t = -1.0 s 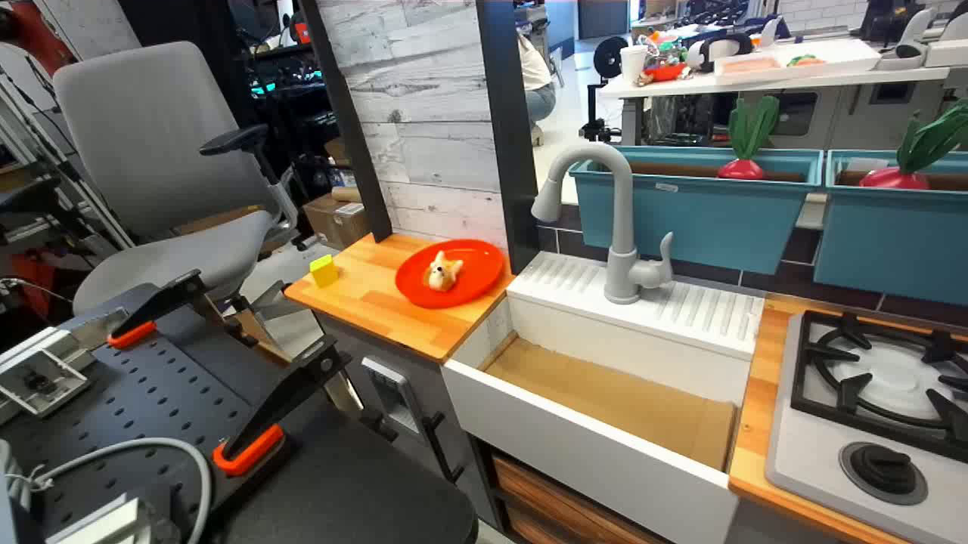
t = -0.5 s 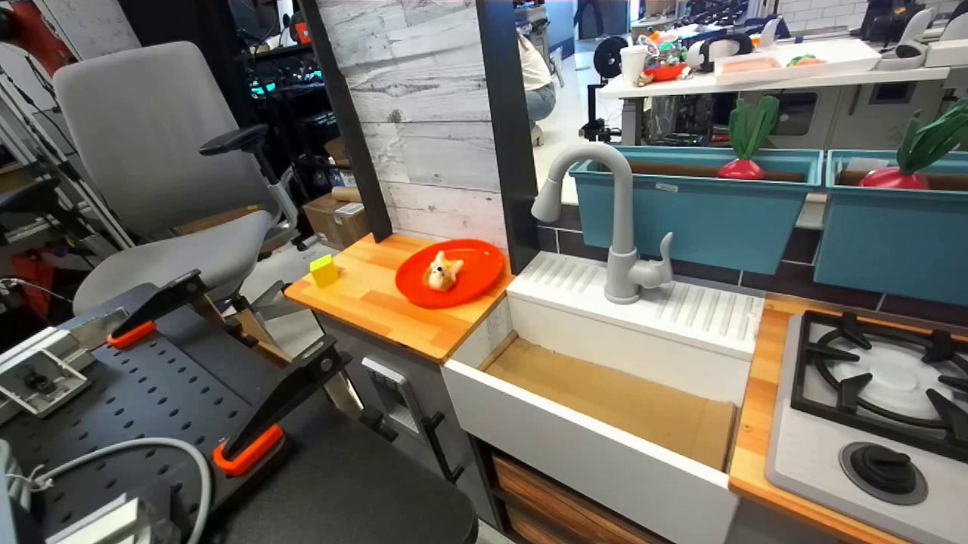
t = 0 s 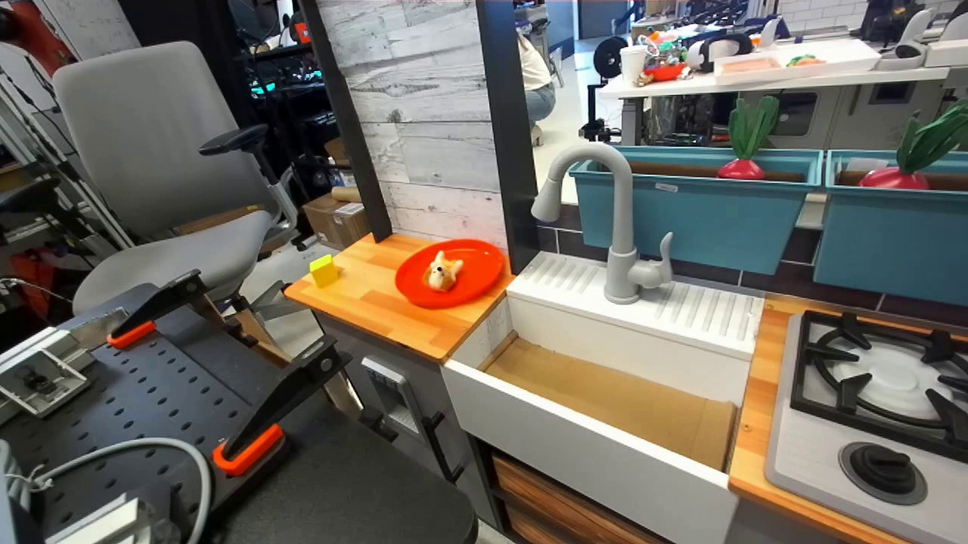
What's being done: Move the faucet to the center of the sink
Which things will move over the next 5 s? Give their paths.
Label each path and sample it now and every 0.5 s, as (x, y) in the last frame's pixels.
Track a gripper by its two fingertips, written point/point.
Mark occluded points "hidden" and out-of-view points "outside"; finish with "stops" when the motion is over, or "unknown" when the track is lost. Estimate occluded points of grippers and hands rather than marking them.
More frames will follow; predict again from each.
gripper: outside outside (470, 77)/(456, 39) (537, 131)/(528, 89) (547, 170)/(542, 127) (555, 179)/(551, 137) (562, 178)/(560, 161) (563, 181)/(560, 171) (567, 185)/(562, 175) (578, 193)/(567, 185) (597, 196)/(583, 192)

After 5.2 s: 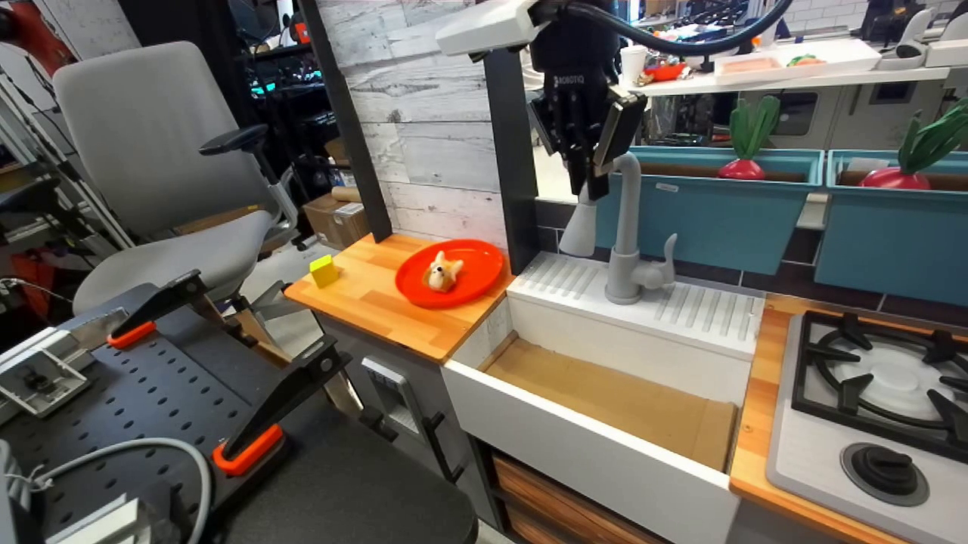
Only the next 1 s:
gripper: (601, 197)/(585, 193) (639, 201)/(586, 191) (654, 177)/(585, 163)

